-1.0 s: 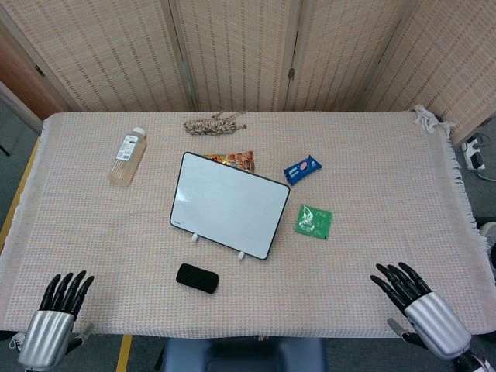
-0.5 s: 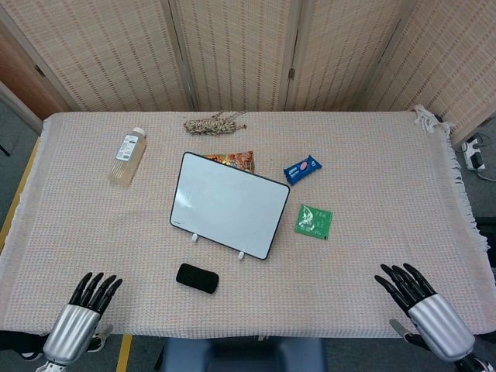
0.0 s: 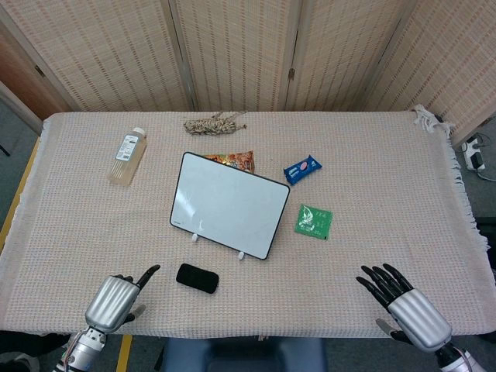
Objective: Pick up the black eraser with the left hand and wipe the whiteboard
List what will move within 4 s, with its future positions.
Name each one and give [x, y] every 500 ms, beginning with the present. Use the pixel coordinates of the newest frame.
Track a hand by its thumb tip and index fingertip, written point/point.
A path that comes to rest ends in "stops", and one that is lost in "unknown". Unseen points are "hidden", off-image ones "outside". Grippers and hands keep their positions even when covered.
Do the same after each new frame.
black eraser: [198, 278] [198, 278] [198, 278] [198, 278] [199, 268] [204, 240] [223, 220] [234, 216] [238, 217]
left robot hand: [144, 306]/[159, 266] [173, 295]/[188, 262] [182, 291]/[199, 261] [186, 289]/[202, 260] [188, 278]/[201, 250] [195, 251]/[202, 224] [214, 231]/[221, 205] [225, 228]/[233, 202] [230, 230]/[240, 198]
right robot hand: [377, 319]/[357, 277] [379, 307]/[362, 263] [380, 304]/[363, 260] [380, 303]/[364, 258] [382, 305]/[365, 260] [384, 308]/[368, 262] [386, 306]/[371, 259] stops

